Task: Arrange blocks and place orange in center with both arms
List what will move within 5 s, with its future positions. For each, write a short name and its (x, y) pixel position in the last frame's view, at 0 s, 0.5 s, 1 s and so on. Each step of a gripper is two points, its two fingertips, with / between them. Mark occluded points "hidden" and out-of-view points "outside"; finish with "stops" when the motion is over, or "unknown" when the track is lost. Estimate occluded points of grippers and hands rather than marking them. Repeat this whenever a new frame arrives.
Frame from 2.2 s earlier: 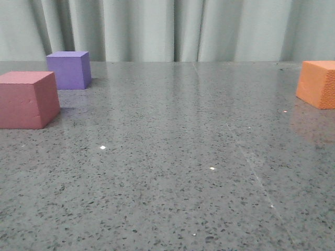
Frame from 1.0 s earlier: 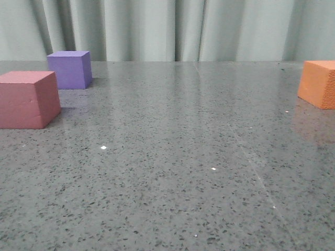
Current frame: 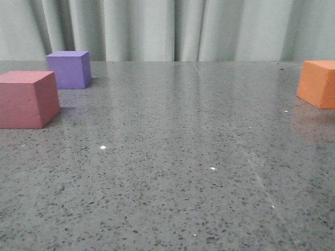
orange foam block: (325, 84) (325, 84) (325, 84) (325, 84) (325, 84) (325, 84) (325, 83) (261, 41) (194, 52) (158, 70) (161, 71)
right gripper: outside (329, 39)/(334, 41) (325, 22)/(334, 22) (324, 44)/(334, 44) (315, 56)/(334, 56) (309, 82)/(334, 80) (310, 85)/(334, 83) (240, 40)/(283, 34) (172, 51)/(217, 47) (137, 70)/(179, 67) (139, 71)/(181, 69)

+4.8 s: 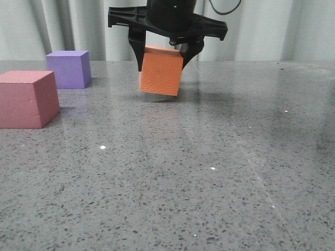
orange foam block: (161, 71) (161, 72) (160, 75) (159, 79) stops

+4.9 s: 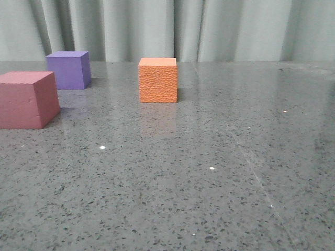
orange foam block: (158, 80) (158, 80) (158, 80) (158, 80) (158, 80) (158, 80) (158, 80) (158, 80) (158, 80) (158, 80) (149, 70)
left gripper: outside outside outside outside outside outside outside (133, 37)/(188, 30) (131, 48)/(187, 42) (131, 72)/(182, 70) (131, 63)/(168, 63)

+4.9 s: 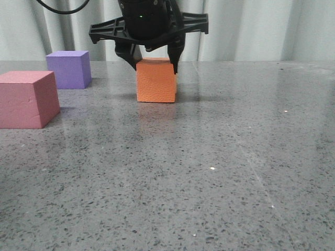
orange foam block: (157, 80) (120, 29) (57, 15) (46, 49) (44, 57) (44, 68) (49, 76) (53, 80) stops
left gripper: (139, 73)/(176, 74) (102, 21)/(138, 21) (40, 7)/(76, 8) (27, 42)/(64, 44) (25, 50)/(61, 52) (24, 60)/(60, 62) (29, 66)/(74, 66) (32, 70)/(86, 67) outside outside outside

